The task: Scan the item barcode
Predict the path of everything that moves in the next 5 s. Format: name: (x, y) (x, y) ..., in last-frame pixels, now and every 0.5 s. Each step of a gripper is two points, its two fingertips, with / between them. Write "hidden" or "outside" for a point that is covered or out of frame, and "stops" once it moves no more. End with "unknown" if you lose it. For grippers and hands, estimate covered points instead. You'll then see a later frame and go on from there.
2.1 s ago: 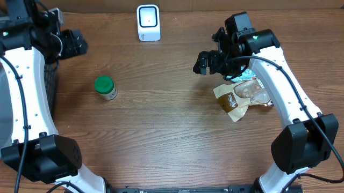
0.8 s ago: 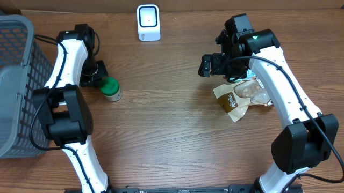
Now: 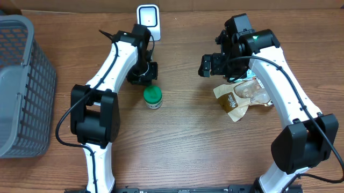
robot's left gripper: (150, 84)/(150, 84) (119, 69)/(121, 68) (93, 74)/(115, 63) (90, 69)/(112, 59) stops
robot's right gripper: (201, 74)/(226, 74) (177, 74)/(198, 62) (161, 84)/(176, 64) (162, 87)/(177, 66) (155, 87)/(168, 66) (147, 97)/(159, 75) (145, 101)/(156, 80) (147, 105)/(158, 84) (148, 105)/(158, 87) (147, 103)/(156, 87) (148, 99)/(154, 89)

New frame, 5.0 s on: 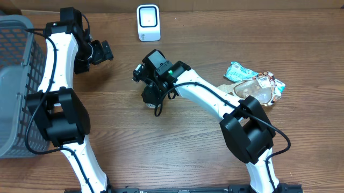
green-lidded jar: (153, 96) (149, 89) (156, 78) (166, 59) (170, 49) (169, 48) (170, 46) (161, 17) hidden hidden (152, 4)
robot's right gripper: (148, 99)/(154, 89) (145, 88)/(154, 79) (153, 70)/(162, 65) (167, 51)/(171, 52) (173, 41)/(174, 46) (172, 40)/(174, 45) (169, 40)/(176, 40) (161, 20)/(172, 11) (154, 8)/outside (150, 8)/outside (152, 14)/(154, 1)

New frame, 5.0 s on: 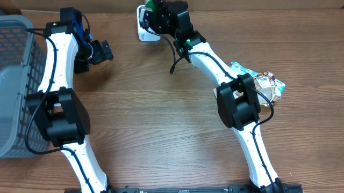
green-lidded jar: (152, 4) (152, 8) (152, 18) (167, 60) (176, 88) (171, 90) (167, 92) (168, 92) (168, 92) (168, 92) (180, 88)
robot's right gripper: (152, 14)/(154, 1) (151, 14)/(153, 1) (149, 27)/(153, 14) (162, 60)/(170, 49) (171, 87)/(178, 78) (167, 88)/(173, 79) (160, 97)/(172, 80) (158, 93)/(172, 76) (150, 81)/(153, 79) (142, 93)/(142, 93) (167, 88)/(167, 88)

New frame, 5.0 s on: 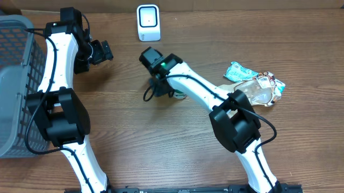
green-lidded jar: (180, 88) (204, 81) (214, 79) (220, 78) stops
robot's left gripper: (90, 69)/(112, 59) (90, 69)/(112, 59) (90, 69)/(112, 59) (90, 69)/(112, 59) (90, 69)/(112, 59) (89, 69)/(112, 59) (89, 69)/(112, 59) (89, 69)/(112, 59) (89, 69)/(112, 59) (89, 69)/(112, 59) (94, 62)/(117, 52)
robot's right gripper: (167, 88)/(167, 88) (196, 81)/(197, 81) (207, 76)/(208, 76) (217, 67)/(251, 67) (238, 75)/(276, 75) (248, 62)/(283, 62) (251, 95)/(281, 93) (242, 108)/(269, 105) stops

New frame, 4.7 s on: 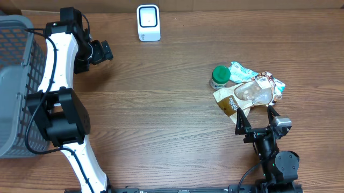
robot's left gripper: (89, 69)/(112, 59) (100, 47)/(128, 39) (120, 38)/(154, 40) (104, 72)/(135, 72) (88, 101)/(117, 99) (90, 112)/(119, 111) stops

